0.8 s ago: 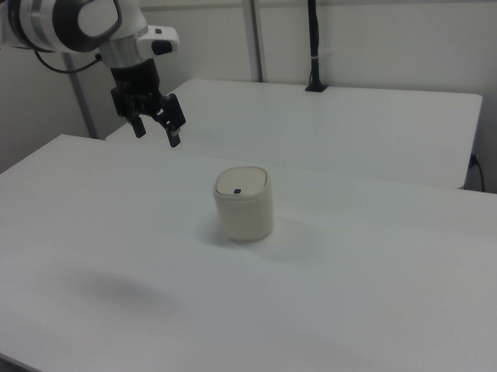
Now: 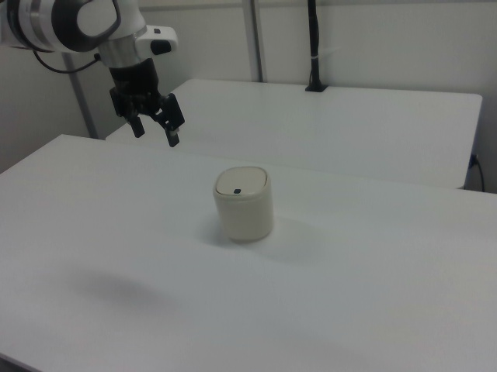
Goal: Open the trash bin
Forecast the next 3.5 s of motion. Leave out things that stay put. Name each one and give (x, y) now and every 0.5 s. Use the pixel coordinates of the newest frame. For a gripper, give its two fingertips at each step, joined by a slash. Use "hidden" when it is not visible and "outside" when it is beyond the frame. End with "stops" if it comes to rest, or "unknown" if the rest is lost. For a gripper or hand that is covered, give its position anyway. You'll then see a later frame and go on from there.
small cream trash bin: (244, 204) (244, 204) (244, 204) (244, 204) (244, 204) (244, 203) (244, 198) (244, 193)
gripper: (175, 144)/(143, 136) (189, 142)/(158, 135) (228, 147)/(221, 144) (240, 174)/(240, 174) (243, 189)/(243, 189) (244, 187)/(244, 187) (226, 142)/(226, 142) (171, 142)/(166, 135)

